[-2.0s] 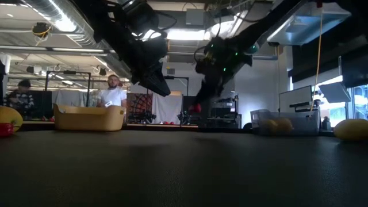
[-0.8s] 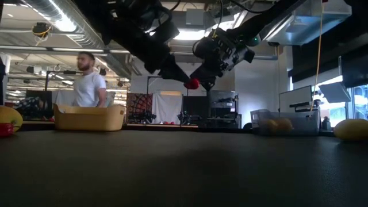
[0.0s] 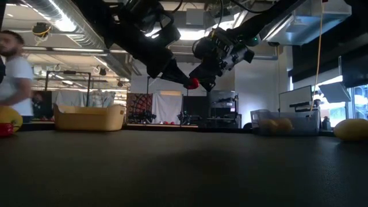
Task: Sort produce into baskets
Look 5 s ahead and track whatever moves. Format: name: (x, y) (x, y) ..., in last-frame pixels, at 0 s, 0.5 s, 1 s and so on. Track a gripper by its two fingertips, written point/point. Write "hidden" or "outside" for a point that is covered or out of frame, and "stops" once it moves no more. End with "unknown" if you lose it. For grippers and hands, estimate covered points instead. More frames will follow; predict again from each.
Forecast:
red strawberry: (191, 84) (182, 61) (164, 37) (113, 19) (63, 16) hidden hidden hidden hidden hidden hidden
left gripper: (189, 86)/(191, 82) (179, 64)/(182, 60) (163, 43)/(165, 36) (108, 31)/(118, 21) (52, 32)/(74, 24) outside outside outside outside (32, 46)/(37, 44) (37, 63)/(44, 59)
right gripper: (206, 89)/(189, 76) (215, 62)/(203, 46) (220, 49)/(209, 32) (214, 59)/(206, 43) (208, 70)/(205, 54) (205, 77)/(202, 67) (201, 84)/(198, 79) (201, 87)/(197, 85) stops

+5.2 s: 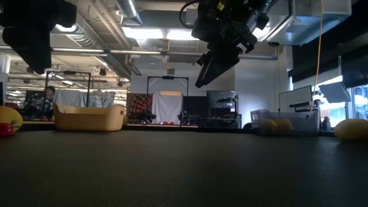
red pepper: (5, 129) (5, 129) (5, 129) (5, 129) (5, 129) (5, 129) (3, 130) (3, 130) (7, 116) (17, 81) hidden
left gripper: (40, 74)/(49, 68) (38, 81)/(48, 80) (15, 103)/(21, 101) (4, 121)/(8, 118) (0, 130)/(2, 127) (0, 134)/(2, 129) (0, 136)/(6, 128) (0, 136)/(8, 128) (3, 122)/(12, 116) (9, 89)/(21, 86) outside

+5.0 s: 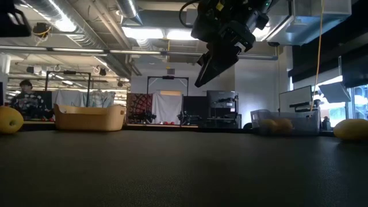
left gripper: outside outside outside outside (8, 10)/(17, 7) (25, 52)/(31, 50) (48, 68)/(54, 67) (46, 75)/(56, 76) (42, 77)/(55, 77) (39, 83)/(52, 81) (24, 100)/(48, 95)
right gripper: (198, 87)/(194, 85) (202, 90)/(198, 87) (202, 90)/(198, 87) (202, 91)/(198, 88) (204, 92)/(200, 89) (203, 92)/(200, 89) (202, 91)/(198, 88) (200, 90)/(196, 87) stops

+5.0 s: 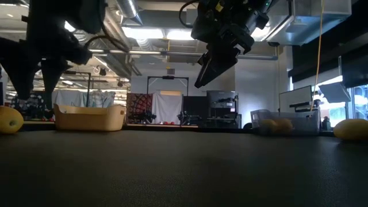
yellow lemon: (9, 120) (9, 120) (9, 120) (12, 119) (28, 111) (44, 104) (66, 93) (113, 66) (137, 49) (154, 43) (159, 52)
left gripper: (24, 100)/(48, 95) (0, 114)/(32, 105) (0, 119)/(25, 110) (3, 121)/(23, 113) (19, 118)/(37, 109) (35, 115)/(51, 105) (59, 105)/(71, 94) (112, 67)/(115, 58) (140, 47)/(131, 49) (160, 39)/(146, 48) (166, 47)/(151, 58)
right gripper: (198, 89)/(194, 86) (198, 88)/(194, 85) (197, 87)/(193, 84) (198, 86)/(195, 83) (213, 83)/(209, 81) (227, 80)/(223, 78) (235, 76)/(231, 74) (220, 69)/(216, 66) (205, 58)/(202, 55) (198, 67)/(195, 64) (200, 94)/(197, 91)

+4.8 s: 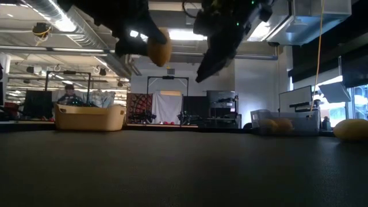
yellow lemon: (159, 47) (158, 59) (156, 64) (158, 59) (160, 54) (160, 51) (160, 52) (171, 55) (193, 58) (215, 64) (233, 78)
left gripper: (166, 43)/(151, 53) (166, 54)/(151, 66) (164, 56)/(151, 72) (166, 50)/(152, 67) (167, 43)/(154, 62) (167, 40)/(155, 60) (168, 40)/(155, 62) (164, 48)/(152, 67) (161, 53)/(149, 71) (159, 55)/(148, 72) (159, 56)/(148, 73)
right gripper: (198, 83)/(195, 80) (204, 110)/(200, 108) (178, 98)/(175, 96) (168, 74)/(169, 72) (158, 50)/(162, 47) (152, 49)/(158, 46) (152, 51)/(157, 48) (166, 56)/(169, 52) (187, 61)/(189, 56) (210, 69)/(211, 62) (228, 83)/(229, 75)

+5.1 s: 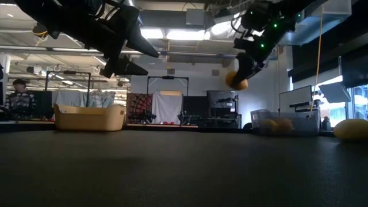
yellow lemon: (236, 81) (252, 89) (263, 99) (267, 108) (271, 112) (278, 114) (281, 124) stops
right gripper: (231, 86)/(233, 78) (247, 94)/(252, 89) (259, 103)/(265, 99) (264, 112)/(270, 108) (266, 115)/(274, 111) (263, 108)/(274, 104) (257, 88)/(265, 86) (275, 89)/(276, 85) (294, 90)/(288, 83) (312, 94)/(302, 86) (330, 102)/(323, 97)

